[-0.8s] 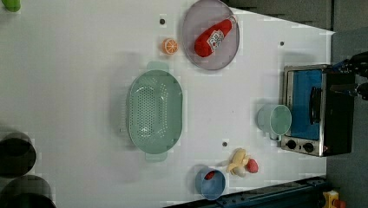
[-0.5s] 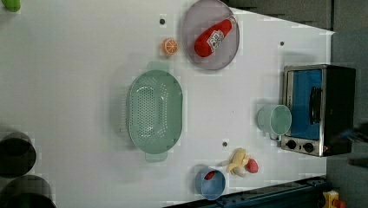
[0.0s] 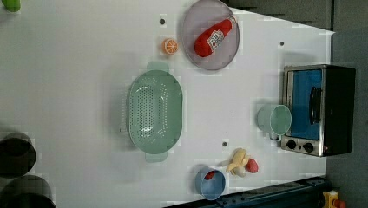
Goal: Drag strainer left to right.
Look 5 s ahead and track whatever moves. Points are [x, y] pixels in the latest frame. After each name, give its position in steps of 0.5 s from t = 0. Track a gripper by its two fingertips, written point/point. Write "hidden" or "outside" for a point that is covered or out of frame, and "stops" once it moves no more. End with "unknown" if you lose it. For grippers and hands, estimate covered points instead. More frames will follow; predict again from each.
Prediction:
green oval strainer: [154, 111] [154, 111] [154, 111] [154, 111] [155, 111] [159, 112] [171, 114] [191, 113] [222, 106] [240, 110] [246, 109]
black robot gripper: outside [223, 118]/[249, 142] [182, 110]/[199, 138] [147, 104]/[155, 135] [149, 106]/[155, 134] [165, 100]/[168, 127] [178, 103]/[181, 130] [196, 103]/[197, 128] [223, 97]/[223, 120] [238, 100]/[237, 123] [246, 97]/[248, 120]

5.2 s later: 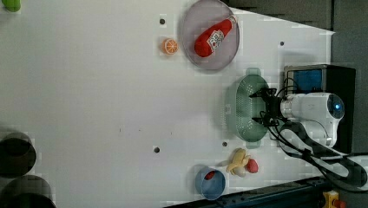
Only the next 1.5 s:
black robot gripper: [249, 96]/[252, 119] [263, 95]/[270, 119] [295, 100]/[305, 128] [343, 111]/[355, 142]

